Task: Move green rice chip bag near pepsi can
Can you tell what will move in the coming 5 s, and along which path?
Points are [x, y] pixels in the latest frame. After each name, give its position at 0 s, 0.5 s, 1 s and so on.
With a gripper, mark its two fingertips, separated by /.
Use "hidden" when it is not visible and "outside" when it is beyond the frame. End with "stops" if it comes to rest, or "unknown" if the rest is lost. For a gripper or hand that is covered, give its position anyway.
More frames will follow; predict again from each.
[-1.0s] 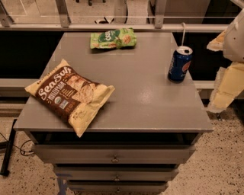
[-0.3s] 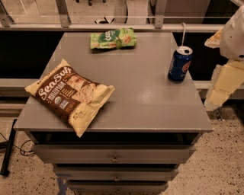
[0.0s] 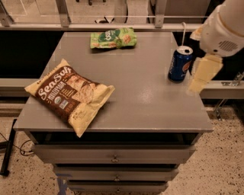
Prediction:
green rice chip bag: [114, 39] [114, 39] [114, 39] [114, 39] [114, 39] [113, 39] [110, 40] [109, 40] [111, 40] [124, 40] [132, 44]
robot gripper: [190, 93]/[191, 37] [162, 70]/[169, 21] [135, 49]/[147, 8] [119, 45]/[132, 10] [111, 50]/[124, 21] [110, 54]/[121, 27] [110, 53]/[120, 29] [112, 50]/[116, 34] [115, 46]/[117, 37] [128, 44]/[129, 35] [137, 46]/[137, 37]

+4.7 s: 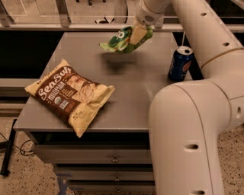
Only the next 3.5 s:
green rice chip bag: [128, 40] [134, 45] [139, 50] [142, 54] [143, 56] stops
robot gripper: [133, 43]/[133, 34] [140, 48]/[139, 38] [146, 53]/[145, 43] [149, 57]/[148, 46] [151, 58]/[149, 48] [155, 66]/[149, 30] [158, 63]/[153, 27] [173, 56]/[173, 20]

